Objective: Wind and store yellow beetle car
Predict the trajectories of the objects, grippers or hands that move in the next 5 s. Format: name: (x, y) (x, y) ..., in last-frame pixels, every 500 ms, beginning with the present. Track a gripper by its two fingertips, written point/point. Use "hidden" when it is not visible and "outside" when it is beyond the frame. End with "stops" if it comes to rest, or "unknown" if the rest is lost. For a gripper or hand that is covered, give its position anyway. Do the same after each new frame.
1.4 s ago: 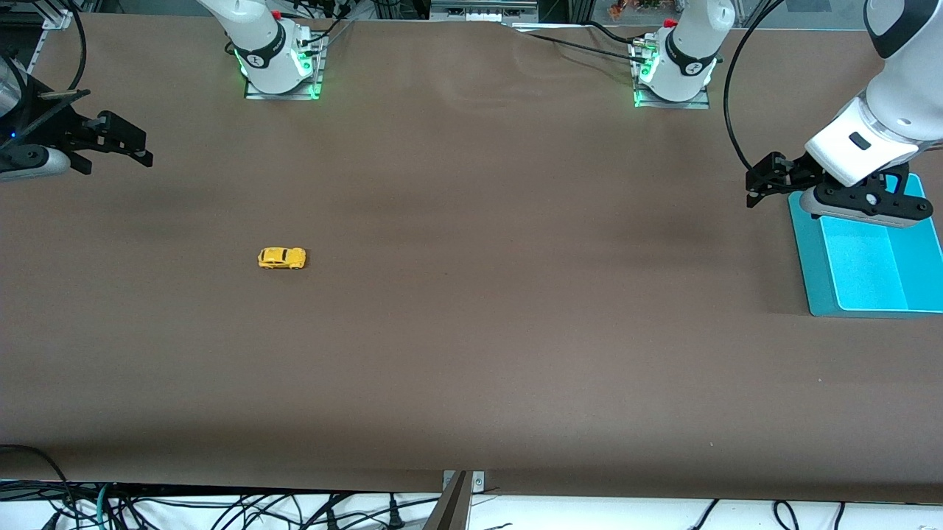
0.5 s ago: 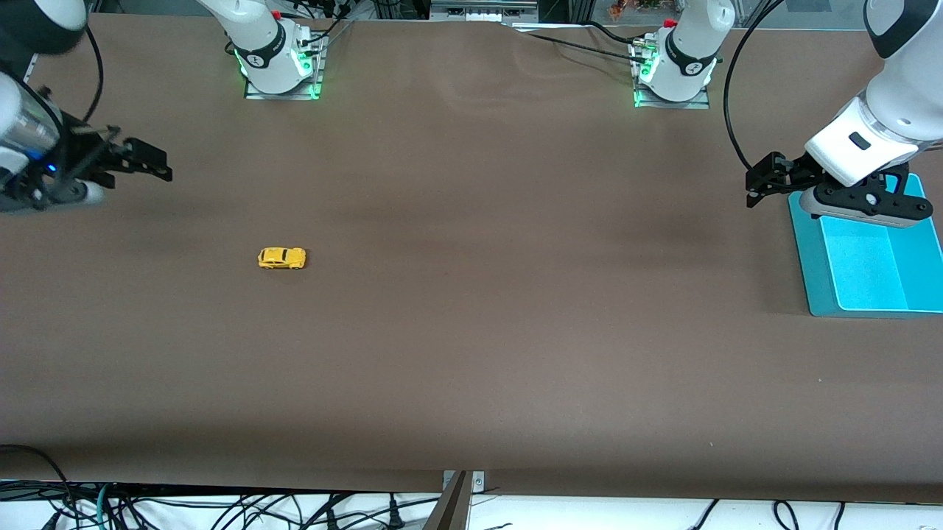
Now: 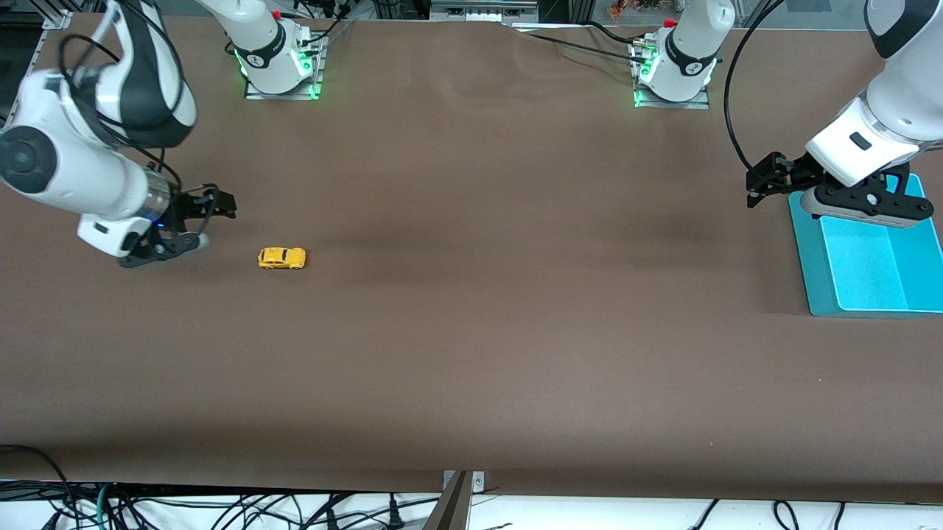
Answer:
yellow toy beetle car: (281, 258) (281, 258) (281, 258) (281, 258) (281, 258) (285, 256) (284, 256) (255, 258) (226, 259) (221, 258) (298, 249)
robot's right gripper: (185, 227)/(230, 213) (223, 251)/(252, 220) (258, 272)/(270, 235) (278, 276)/(285, 239) (276, 267)/(280, 240) (279, 265)/(280, 248) (281, 266)/(281, 250) (265, 269)/(265, 252) (206, 269)/(208, 253) (197, 268)/(199, 252) (215, 289)/(219, 252)

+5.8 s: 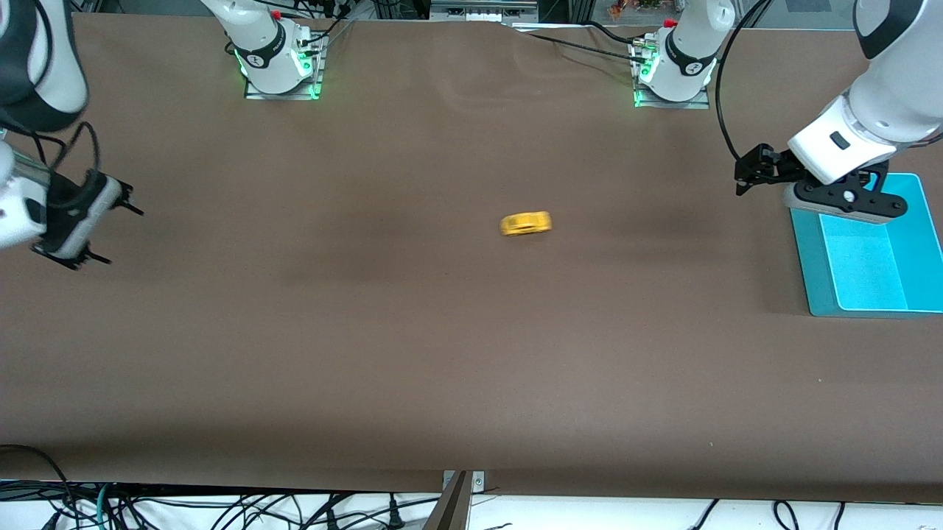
yellow toy beetle car: (526, 224) (657, 206) (752, 193) (764, 191) (765, 191) (765, 191) (765, 191) (765, 191) (765, 191) (765, 193) (783, 201)
robot's left gripper: (741, 189)/(798, 201) (736, 185)/(793, 197) (727, 166)/(782, 182) (726, 151)/(772, 178) (752, 150)/(786, 186) (775, 152)/(794, 190) (771, 164)/(780, 200) (769, 170)/(778, 204) (765, 175)/(775, 208) (765, 185)/(770, 204) (762, 195)/(766, 212)
robot's right gripper: (107, 258)/(137, 214) (61, 218)/(106, 182) (51, 190)/(105, 163) (55, 176)/(112, 153) (60, 162)/(118, 147) (60, 156)/(118, 143) (59, 154)/(118, 144) (61, 154)/(120, 144) (69, 155)/(128, 144) stops

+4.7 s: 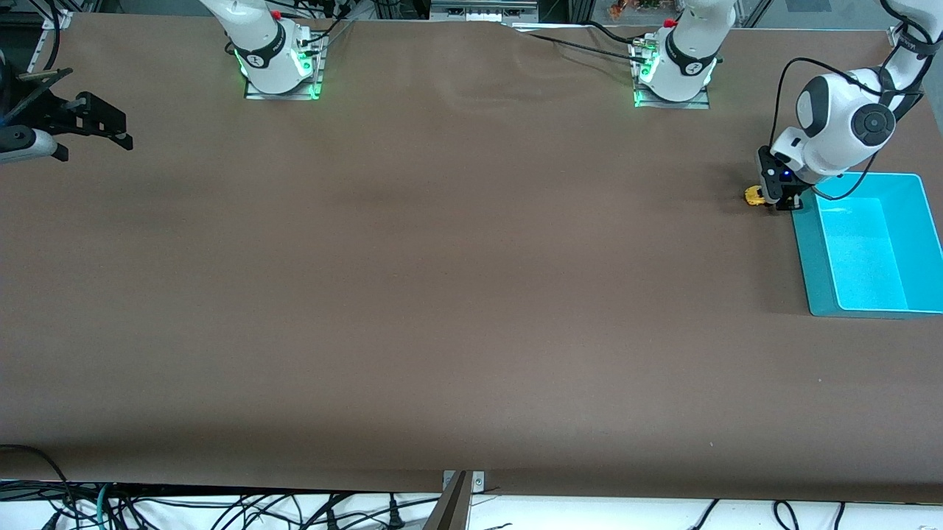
yellow toy beetle car: (765, 194) (793, 205) (822, 216) (851, 227) (867, 252) (850, 261) (847, 262) (847, 262) (847, 262) hidden hidden
robot's left gripper: (766, 187)/(771, 204) (750, 197)/(754, 214) (782, 198)/(785, 219) (860, 214)/(864, 237) (875, 243)/(878, 263) (853, 252)/(855, 276) (877, 248)/(883, 288) (906, 242)/(927, 288) (867, 248)/(902, 293) (788, 241)/(828, 283) (771, 234)/(826, 258)

